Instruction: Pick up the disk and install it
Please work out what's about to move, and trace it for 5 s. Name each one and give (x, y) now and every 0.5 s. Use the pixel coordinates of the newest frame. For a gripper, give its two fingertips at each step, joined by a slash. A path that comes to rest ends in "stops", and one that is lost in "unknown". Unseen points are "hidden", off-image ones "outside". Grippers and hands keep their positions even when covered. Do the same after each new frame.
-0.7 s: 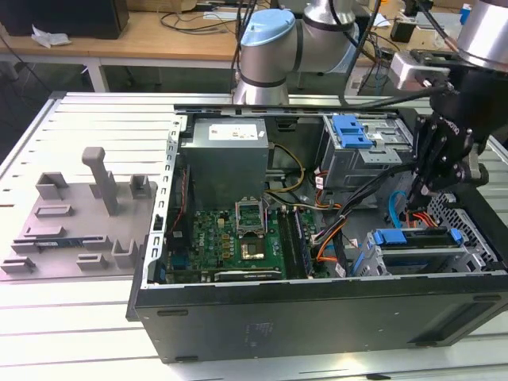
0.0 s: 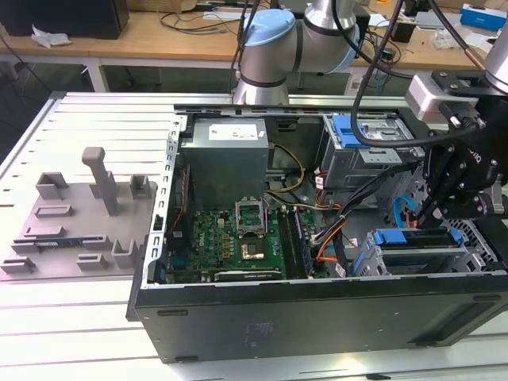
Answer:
gripper: (424, 217)/(426, 221) (424, 217)/(426, 221) (424, 218)/(426, 222) (424, 218)/(426, 222) (425, 219)/(427, 223) (424, 220)/(426, 224) (424, 222)/(425, 226) (422, 224)/(424, 228) (421, 226)/(423, 230) (422, 217)/(429, 229) (430, 195)/(444, 219)

